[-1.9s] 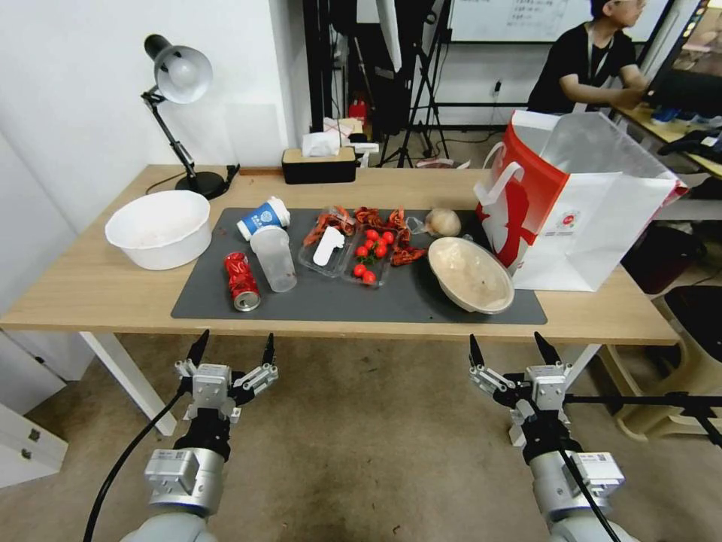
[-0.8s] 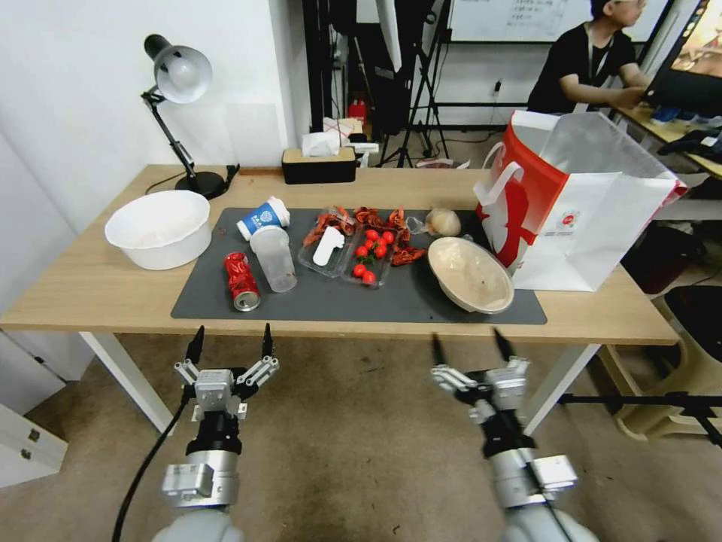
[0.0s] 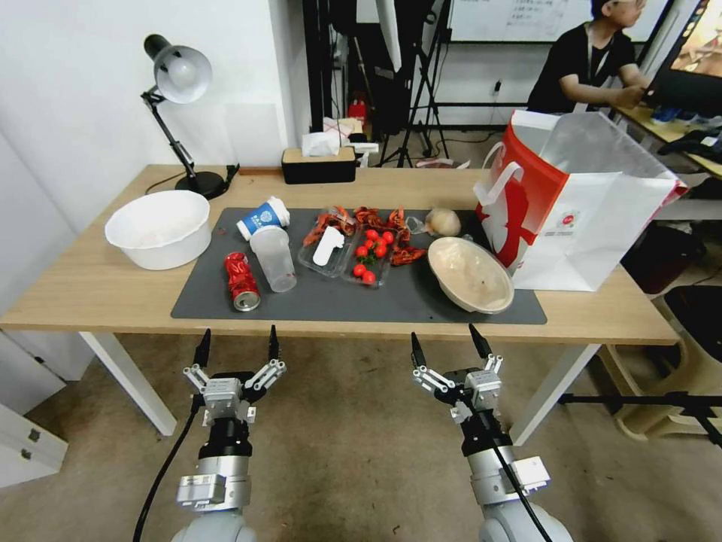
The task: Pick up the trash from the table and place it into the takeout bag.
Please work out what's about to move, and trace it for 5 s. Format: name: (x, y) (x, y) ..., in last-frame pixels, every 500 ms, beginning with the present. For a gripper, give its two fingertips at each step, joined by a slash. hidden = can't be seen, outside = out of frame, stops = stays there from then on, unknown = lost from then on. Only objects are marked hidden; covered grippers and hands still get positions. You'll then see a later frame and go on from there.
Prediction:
beige paper bowl: (470, 274) (470, 274) (470, 274) (470, 274) (470, 274) (468, 273) (471, 261) (490, 212) (589, 87) (579, 130) hidden
robot's right gripper: (471, 324)/(416, 332) (486, 321)/(436, 319) (504, 329)/(475, 301) (510, 315)/(485, 285) (503, 303)/(483, 276) (498, 299)/(488, 285) (508, 281)/(508, 281) (542, 217)/(542, 217) (648, 104)/(648, 104) (639, 110)/(635, 110) (653, 122)/(614, 116)

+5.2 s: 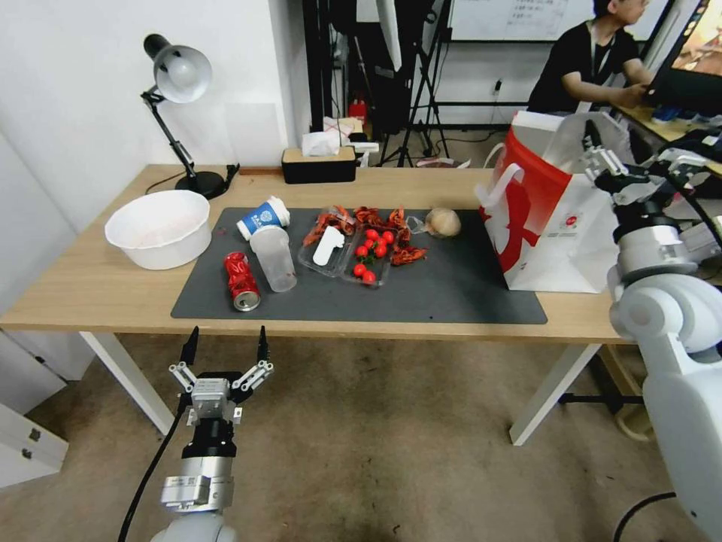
robot's left gripper: (200, 328)/(263, 328) (199, 329)/(263, 328) (203, 333)/(265, 332) (208, 337)/(269, 337) (207, 342)/(268, 342) (213, 341)/(273, 341) (218, 332)/(278, 334) (215, 332)/(276, 333) stops
robot's right gripper: (653, 127)/(603, 117) (593, 171)/(540, 162) (536, 293)/(481, 295) (538, 330)/(483, 330) (530, 327)/(477, 328) (507, 297)/(456, 300) (497, 247)/(446, 251) (482, 211)/(434, 214) (473, 204)/(427, 207) (470, 195)/(425, 197) (469, 203)/(427, 205)

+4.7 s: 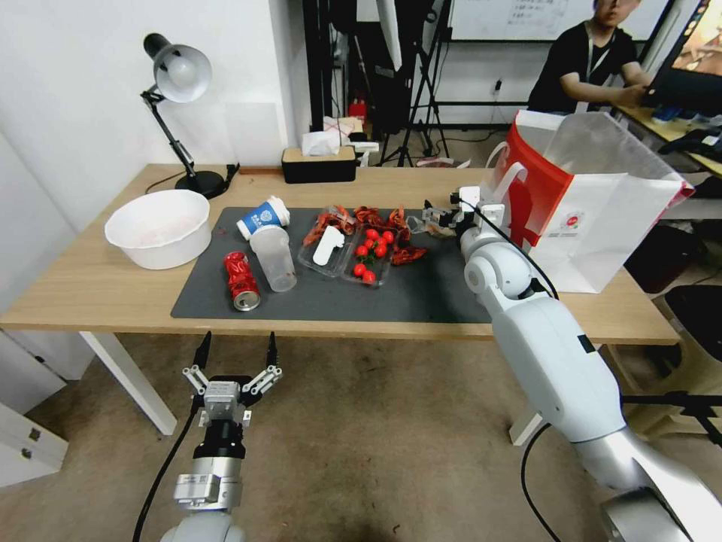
tied plastic bag of beige food: (441, 224) (441, 224) (440, 222) (440, 221) (440, 221) (439, 221) (440, 220) (444, 213) (443, 203) (468, 165) (527, 111)
robot's right gripper: (471, 196)/(427, 197) (467, 207)/(426, 209) (469, 210)/(429, 210) (466, 217)/(427, 217) (465, 218)/(427, 217) (464, 222)/(428, 220) (455, 224)/(436, 222) (454, 213)/(451, 213) (451, 201)/(448, 202) (460, 188)/(456, 188) (563, 84)/(558, 84)

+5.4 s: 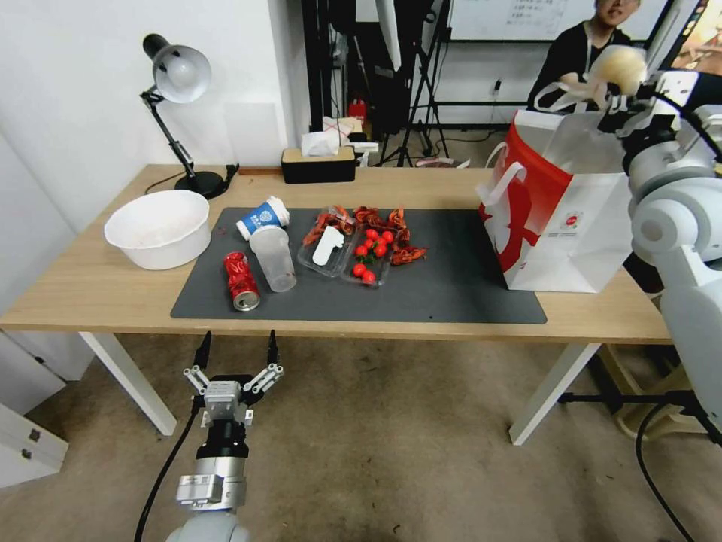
robot's left gripper: (212, 333)/(273, 331) (210, 333)/(271, 332) (209, 333)/(270, 332) (207, 332)/(269, 330) (206, 332)/(268, 331) (206, 333)/(268, 331) (211, 336)/(272, 335) (211, 337)/(271, 335) (207, 321)/(266, 319) (201, 310)/(258, 306) (218, 282)/(269, 278)
robot's right gripper: (627, 78)/(622, 78) (645, 96)/(604, 95) (655, 108)/(586, 108) (633, 113)/(566, 112) (600, 136)/(534, 140) (592, 220)/(530, 221) (572, 316)/(514, 311) (569, 343)/(513, 334) (559, 338)/(504, 331) stops

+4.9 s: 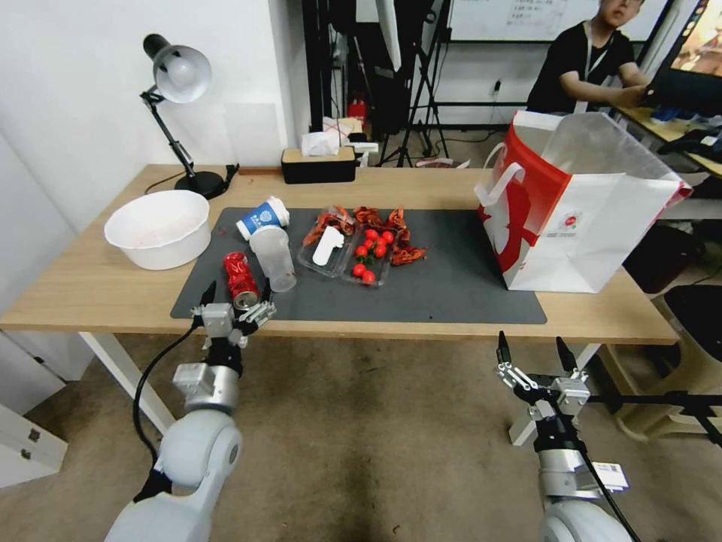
crushed red soda can: (241, 281) (241, 281) (241, 281) (231, 275) (254, 237) (317, 211) (377, 196) (452, 159) (502, 136) (541, 122) (561, 108)
robot's left gripper: (217, 282)/(268, 279) (222, 292)/(271, 288) (224, 294)/(263, 289) (217, 289)/(243, 285) (255, 239)/(280, 245) (312, 215)/(332, 237) (367, 191)/(380, 217) (431, 161)/(445, 187) (477, 131)/(491, 156) (525, 120)/(540, 144) (527, 99)/(539, 127)
robot's right gripper: (560, 337)/(504, 331) (564, 340)/(507, 335) (565, 343)/(508, 338) (563, 343)/(506, 338) (561, 340)/(504, 336) (562, 343)/(505, 339) (568, 347)/(510, 341) (575, 350)/(517, 343) (567, 355)/(510, 348) (562, 356)/(506, 349) (558, 355)/(502, 349)

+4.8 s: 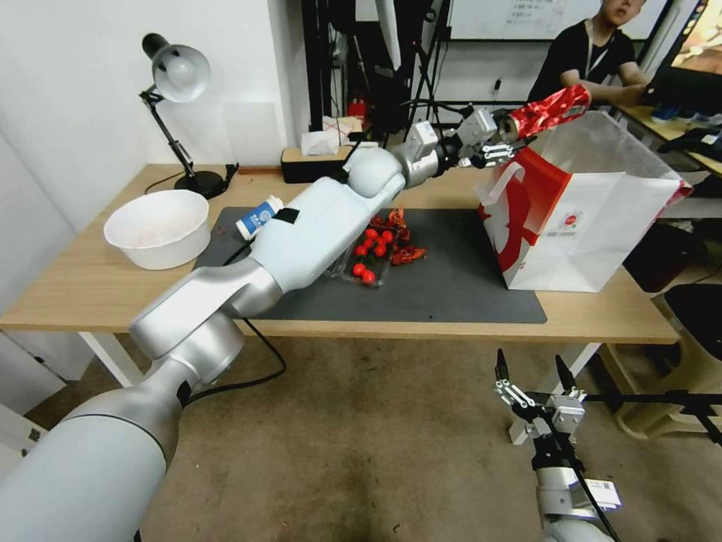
crushed red soda can: (547, 114) (581, 99) (594, 129) hidden hidden hidden hidden hidden hidden hidden hidden
robot's left gripper: (519, 109)/(533, 134) (560, 92)/(565, 125) (571, 114)/(568, 148) (568, 94)/(564, 157) (573, 81)/(576, 147) (500, 109)/(541, 146) (362, 146)/(411, 156) (302, 170)/(351, 174) (274, 204)/(323, 205) (233, 231)/(284, 228) (216, 300)/(270, 292)
robot's right gripper: (558, 355)/(502, 349) (556, 355)/(501, 349) (555, 355)/(499, 349) (554, 356)/(500, 349) (554, 355)/(499, 349) (553, 354)/(499, 348) (551, 355)/(496, 349) (551, 356)/(496, 351) (546, 355)/(492, 351) stops

